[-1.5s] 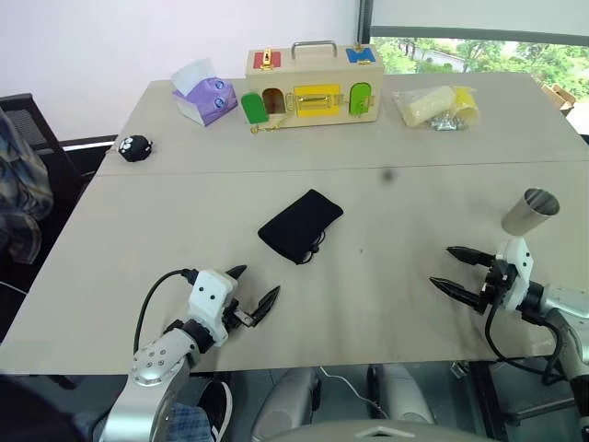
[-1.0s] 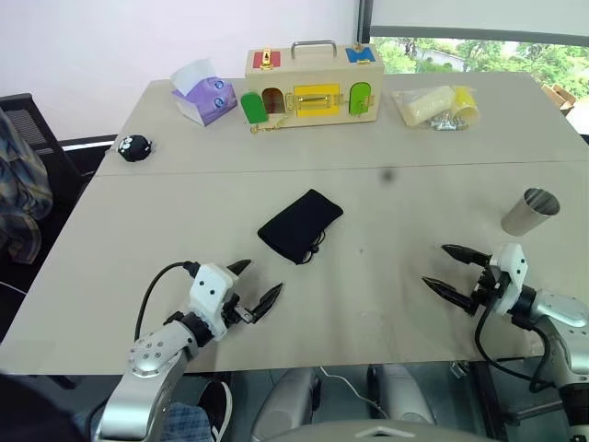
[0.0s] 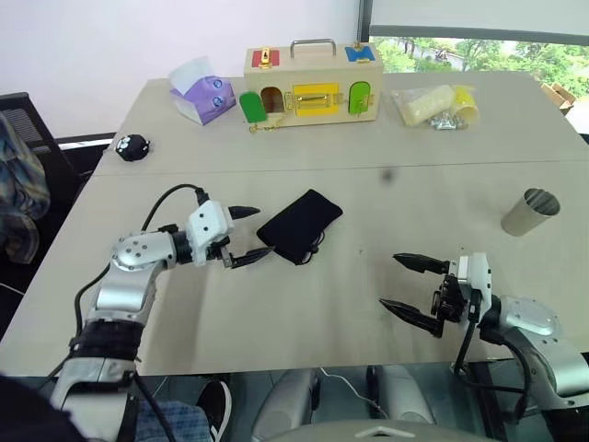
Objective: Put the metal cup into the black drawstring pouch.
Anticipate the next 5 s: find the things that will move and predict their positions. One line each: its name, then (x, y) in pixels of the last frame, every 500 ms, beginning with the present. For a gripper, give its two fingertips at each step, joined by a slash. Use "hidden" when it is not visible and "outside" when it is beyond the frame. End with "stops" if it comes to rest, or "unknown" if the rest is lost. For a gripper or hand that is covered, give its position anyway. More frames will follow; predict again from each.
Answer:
black drawstring pouch: (300, 226) (298, 226) (296, 227) (301, 195) (308, 157) (291, 139) (282, 138) (295, 144) (325, 151) (336, 152) (341, 160)
metal cup: (530, 212) (528, 211) (526, 210) (525, 208) (526, 207) (526, 207) (542, 211) (488, 186) (369, 147) (358, 155) (347, 161)
left gripper: (260, 211)/(275, 247) (269, 212)/(275, 250) (278, 214)/(274, 252) (287, 185)/(285, 205) (299, 143)/(300, 151) (296, 129)/(299, 138) (292, 128)/(297, 138) (305, 131)/(309, 139) (334, 134)/(336, 139) (343, 131)/(344, 135) (351, 136)/(352, 140)
right gripper: (392, 256)/(379, 299) (393, 253)/(377, 295) (393, 250)/(375, 291) (436, 218)/(412, 257) (489, 179)/(457, 216) (519, 184)/(490, 220) (539, 201)/(515, 222) (485, 181)/(462, 195) (373, 146)/(349, 156) (361, 148)/(339, 161) (350, 151)/(333, 169)

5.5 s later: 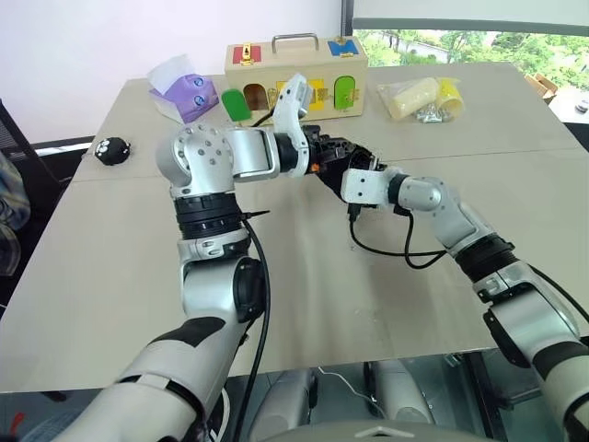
black drawstring pouch: (346, 170) (346, 176) (355, 174) (359, 171) (355, 173) (375, 157) (362, 178) (364, 180) (364, 169) (434, 118) (329, 188)
metal cup: hidden (354, 180) (360, 176) (363, 173) (359, 174) (377, 161) (361, 181) (364, 184) (365, 173) hidden hidden
left gripper: (353, 144)/(354, 147) (354, 140)/(355, 144) (356, 140)/(357, 144) (352, 139)/(353, 143) (352, 140)/(353, 144) (369, 87)/(375, 89) (379, 104)/(386, 110) (377, 99)/(382, 103) (376, 105)/(380, 110) (381, 146)/(385, 149) (386, 87)/(403, 112)
right gripper: (358, 150)/(342, 177) (379, 146)/(358, 192) (417, 181)/(389, 210) (385, 166)/(374, 182) (390, 161)/(387, 164) (395, 42)/(387, 48) (367, 43)/(361, 52) (357, 40)/(350, 48) (375, 0)/(367, 0) (422, 0)/(416, 0) (399, 0)/(391, 0)

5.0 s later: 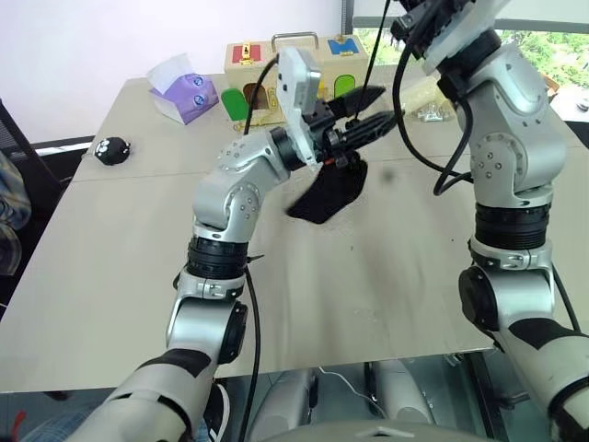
black drawstring pouch: (329, 188) (399, 157) (347, 150) (399, 186) (362, 178) (362, 173) (362, 169) (375, 175) (415, 221) (445, 248) (454, 255)
left gripper: (386, 87)/(403, 112) (387, 139)/(390, 143) (376, 92)/(390, 108) (395, 124)/(407, 145) (393, 140)/(402, 159) (391, 129)/(399, 143) (388, 117)/(396, 126) (380, 128)/(389, 140) (363, 168)/(375, 189) (326, 202)/(340, 223) (275, 235)/(293, 251)
right gripper: (399, 0)/(391, 0) (402, 0)/(395, 0) (397, 0)/(390, 0) (402, 0)/(395, 0) (401, 0)/(394, 0) (401, 0)/(394, 0) (401, 0)/(394, 0) (402, 21)/(391, 25) (404, 74)/(384, 87) (440, 137)/(415, 157) (499, 199)/(479, 219)

